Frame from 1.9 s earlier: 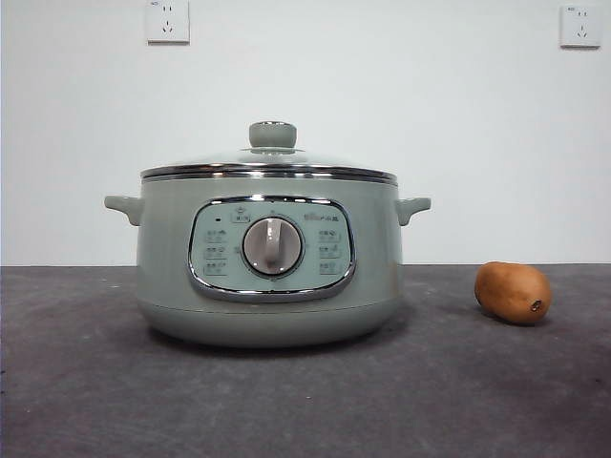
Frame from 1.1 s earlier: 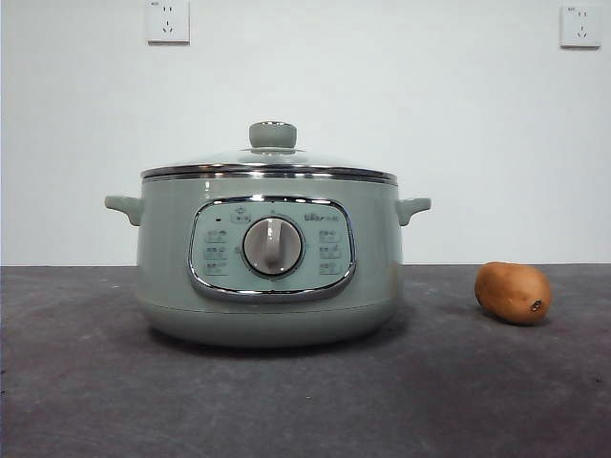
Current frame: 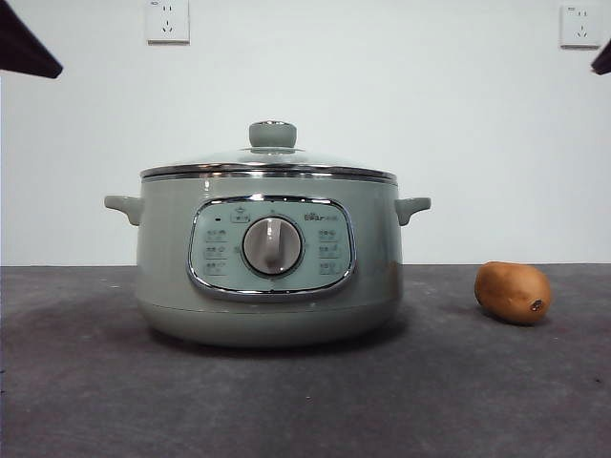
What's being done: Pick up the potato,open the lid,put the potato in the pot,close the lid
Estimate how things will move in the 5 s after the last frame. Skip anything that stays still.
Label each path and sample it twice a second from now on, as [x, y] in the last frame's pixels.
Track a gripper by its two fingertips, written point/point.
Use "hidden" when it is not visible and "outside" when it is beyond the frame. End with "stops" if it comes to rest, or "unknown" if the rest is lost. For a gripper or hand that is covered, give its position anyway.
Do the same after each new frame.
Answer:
brown potato: [513, 293] [513, 293] [513, 293] [513, 293] [523, 255] [571, 141] [602, 24] [608, 7] [609, 7] [604, 10] [454, 50]
glass pot lid with green knob: [269, 159] [269, 159] [269, 159] [269, 159] [269, 159] [269, 159] [269, 159] [269, 159] [269, 159] [267, 151] [160, 88]
left gripper: [56, 76]/[62, 70] [89, 78]/[94, 71] [107, 75]/[112, 67] [98, 89]/[104, 82] [115, 81]/[121, 75] [177, 86]/[191, 73] [234, 108]/[290, 78] [244, 133]/[311, 114] [249, 145]/[300, 133] [250, 132]/[293, 128] [149, 58]/[188, 59]
right gripper: [592, 66]/[597, 73] [547, 100]/[569, 118] [504, 203]/[600, 220] [480, 275]/[569, 285] [489, 266]/[563, 262] [543, 156]/[595, 140] outside outside outside outside [350, 69]/[423, 86]

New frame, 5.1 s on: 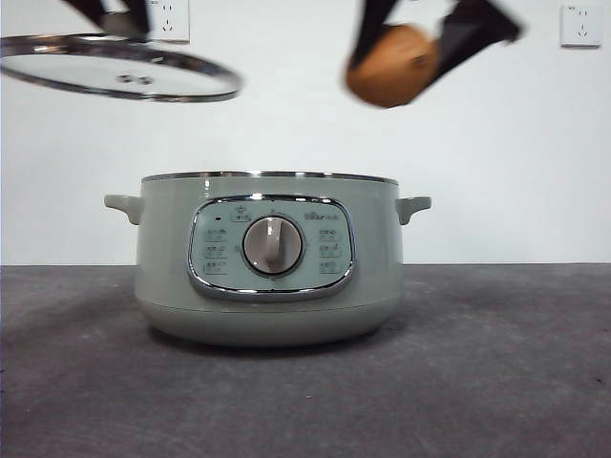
glass pot lid with green knob: [116, 63] [35, 71] [55, 84] [142, 103] [245, 128] [268, 152] [273, 157] stops
left gripper: [107, 29]/[146, 32] [11, 38]/[58, 41] [40, 55]/[83, 56] [127, 74]/[169, 74] [226, 99]/[270, 98] [251, 134]/[293, 130] [256, 141]/[298, 136] [253, 146]/[304, 140] [193, 66]/[215, 62] outside outside
right gripper: [350, 69]/[423, 86] [235, 201]/[296, 209] [233, 159]/[315, 173] outside outside outside outside outside outside outside outside

